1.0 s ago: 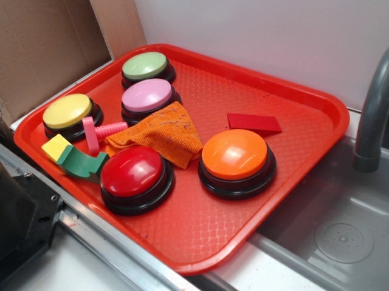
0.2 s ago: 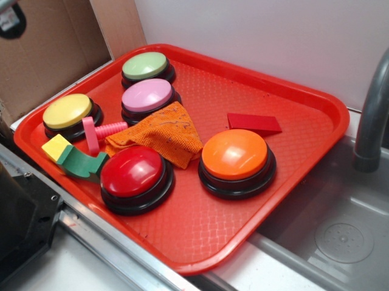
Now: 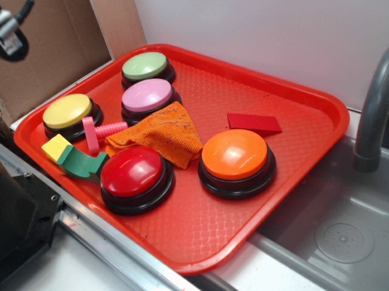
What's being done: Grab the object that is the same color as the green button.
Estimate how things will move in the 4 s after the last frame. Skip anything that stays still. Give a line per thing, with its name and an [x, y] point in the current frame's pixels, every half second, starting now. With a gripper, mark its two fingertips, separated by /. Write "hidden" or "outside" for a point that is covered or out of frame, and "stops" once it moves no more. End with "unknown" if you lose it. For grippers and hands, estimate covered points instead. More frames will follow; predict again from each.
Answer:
green arch block: [82, 164] [82, 164] [84, 163] [88, 160] [81, 168] [77, 157] [76, 131] [79, 99] [94, 66]
robot's right gripper: outside/[23, 54] [24, 103]/[54, 110] [47, 135]/[80, 144] [63, 141]/[96, 151] [70, 156]/[87, 162] [70, 155]/[85, 160] [63, 140]/[78, 144] [74, 86]/[90, 89] [98, 40]/[116, 43]

